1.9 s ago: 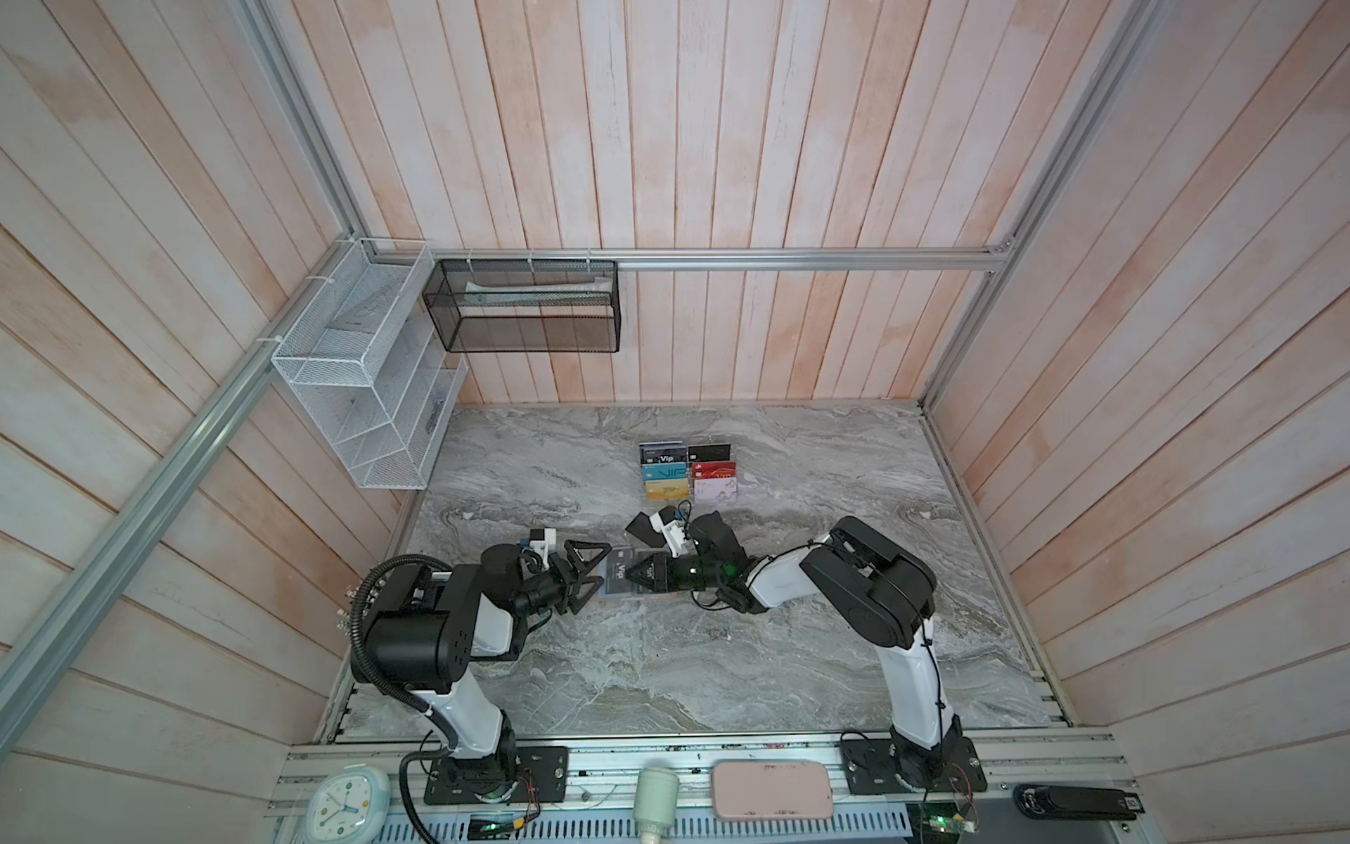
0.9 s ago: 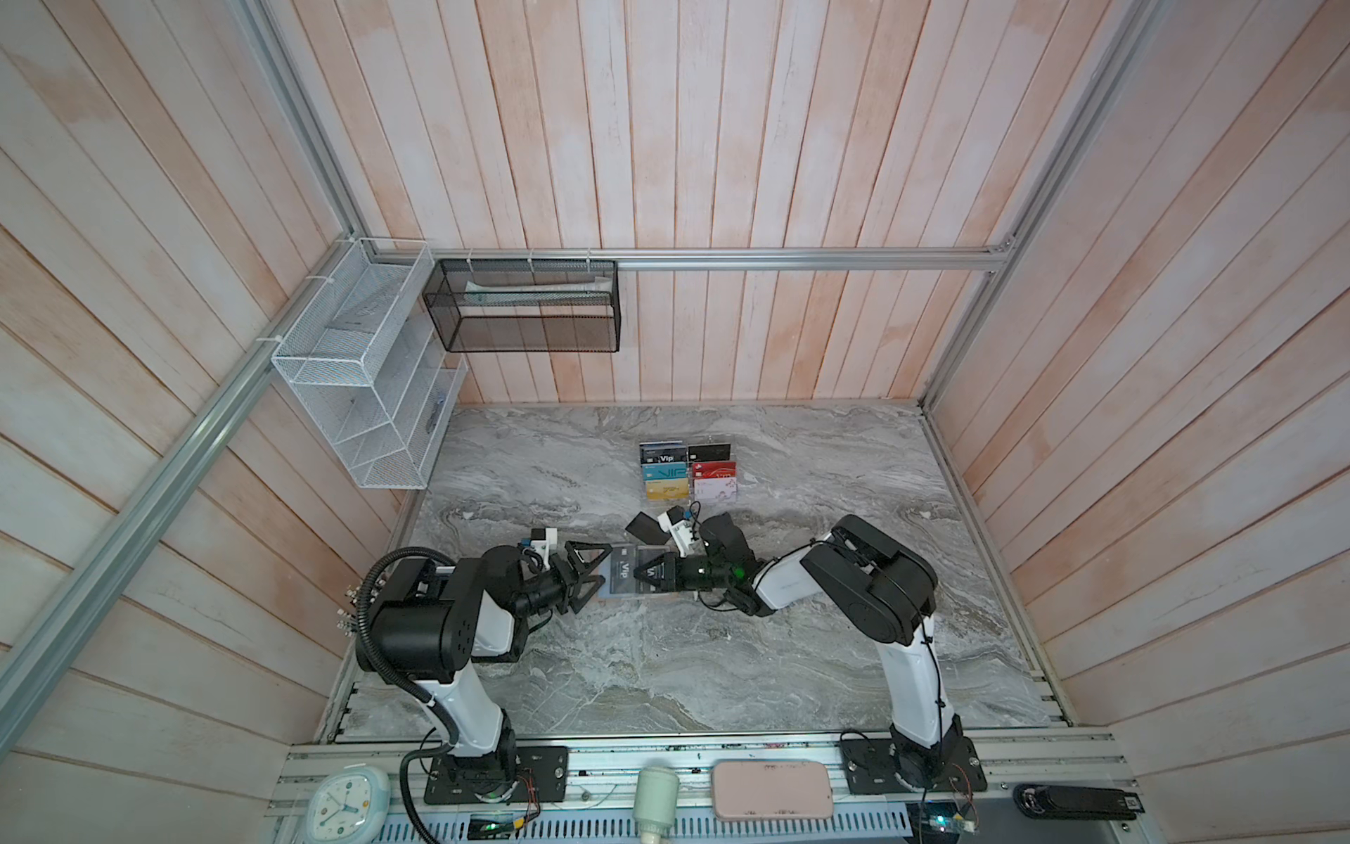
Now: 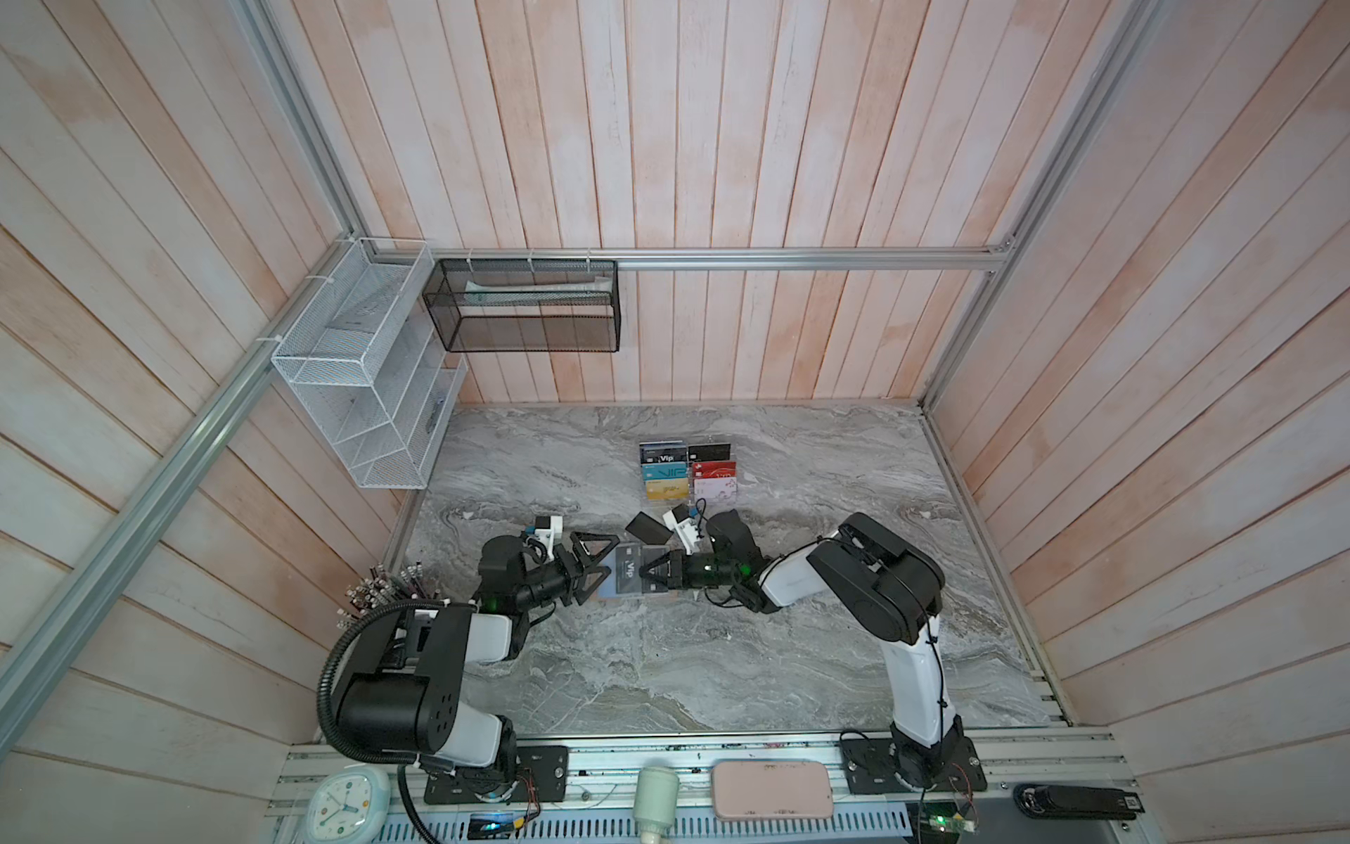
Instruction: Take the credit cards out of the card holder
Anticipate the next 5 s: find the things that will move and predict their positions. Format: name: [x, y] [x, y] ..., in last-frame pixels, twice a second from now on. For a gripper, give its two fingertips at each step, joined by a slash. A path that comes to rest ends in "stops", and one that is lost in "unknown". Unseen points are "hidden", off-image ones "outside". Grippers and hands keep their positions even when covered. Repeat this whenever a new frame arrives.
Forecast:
black credit card: [637, 570] [637, 570] [637, 570] [641, 569] [648, 564] [652, 549] [667, 490] [675, 477] [683, 464] stops
robot's right gripper: [641, 572]/[641, 572] [640, 572]/[642, 572] [641, 570]/[643, 570] [644, 570]/[644, 570] [653, 568]/[653, 568] [660, 544]/[661, 543] [672, 488]/[673, 487] [684, 457]/[685, 456] [678, 456]/[678, 455] [671, 455]/[671, 454] [664, 438]/[664, 437]

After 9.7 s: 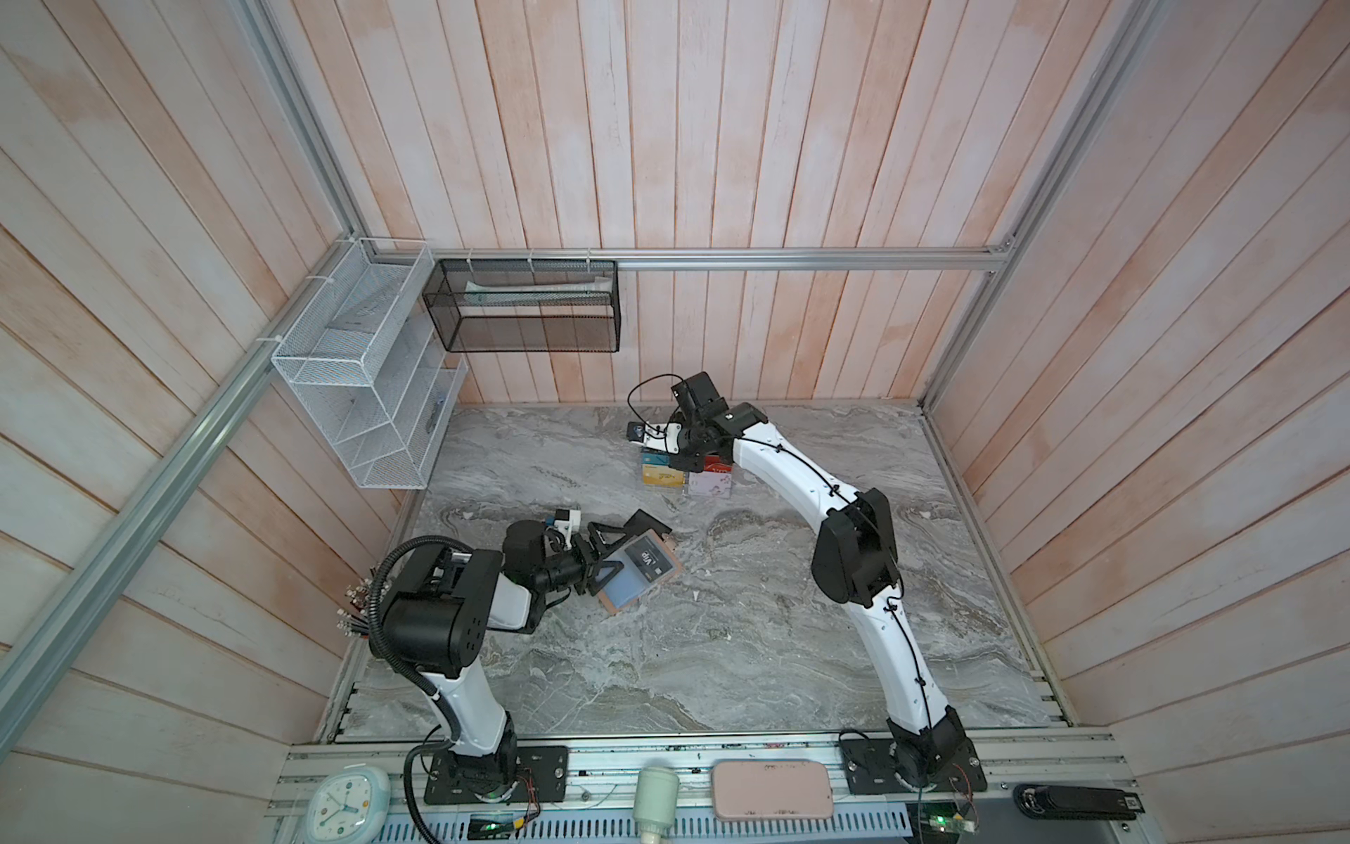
black credit card: [681, 460] [681, 456] [681, 452] [680, 453] [677, 452] [673, 448] [670, 445] stops
robot's right gripper: [666, 450]/[667, 449] [663, 438]/[664, 436] [664, 442]/[664, 440] [669, 443]/[669, 442] [669, 444]/[670, 441] [667, 441]/[669, 433] [667, 434]/[670, 425] [659, 435]/[665, 420] [649, 432]/[672, 399] [643, 445]/[662, 420] [638, 473]/[657, 450]

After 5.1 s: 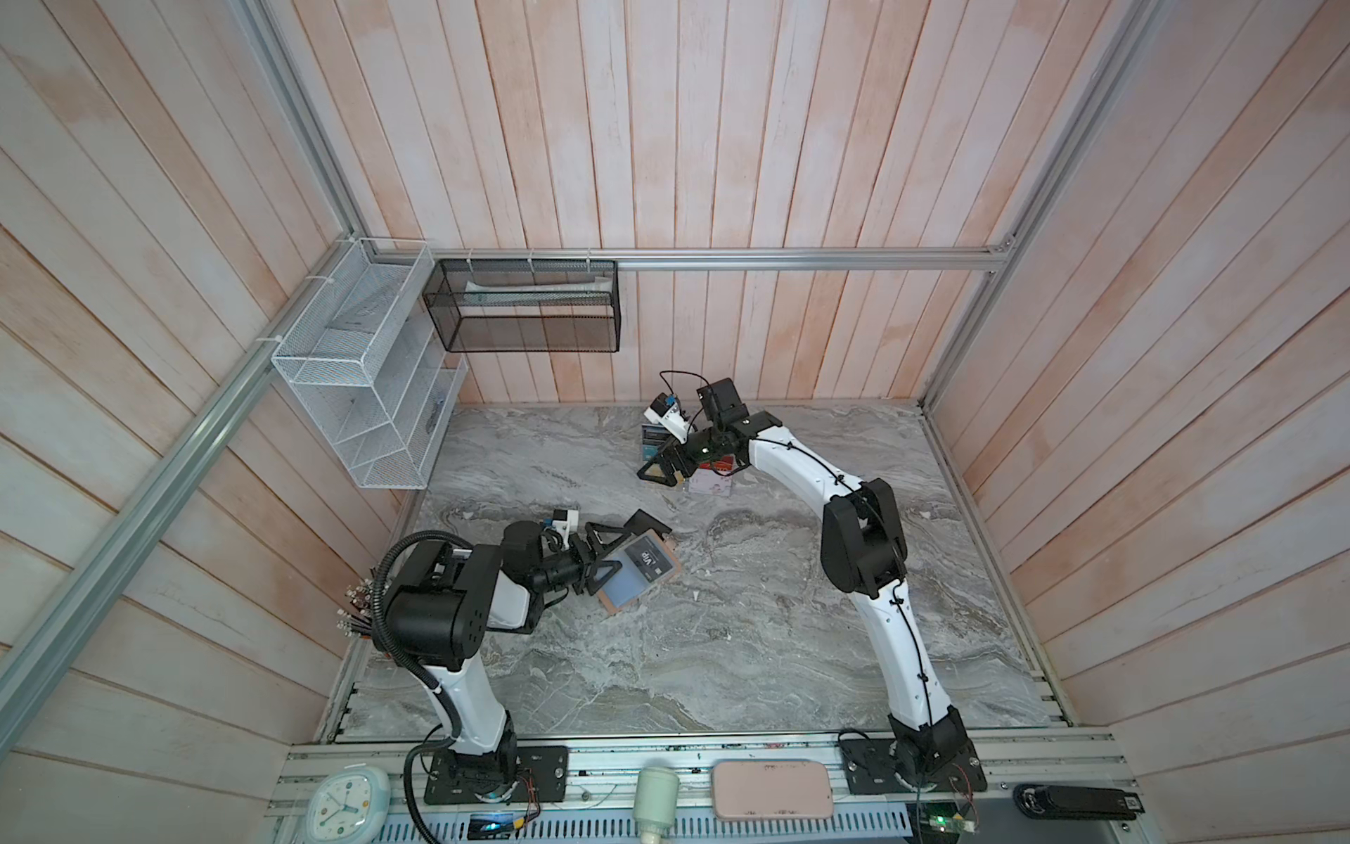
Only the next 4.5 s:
robot's left gripper: [621, 563]/[629, 533] [621, 563]/[629, 533] [621, 564]/[629, 534] [621, 564]/[629, 534] [620, 563]/[629, 534] [619, 558]/[628, 529] [581, 514]/[608, 497] [484, 544]/[535, 530] [488, 524]/[539, 516] [494, 515]/[545, 510]
robot's right gripper: [638, 475]/[657, 453] [641, 467]/[662, 447] [645, 455]/[667, 436] [646, 444]/[668, 425] [649, 441]/[671, 424] [651, 440]/[673, 422] [698, 420]/[732, 403] [858, 491]/[911, 500] [872, 513]/[927, 525] [875, 511]/[929, 524]

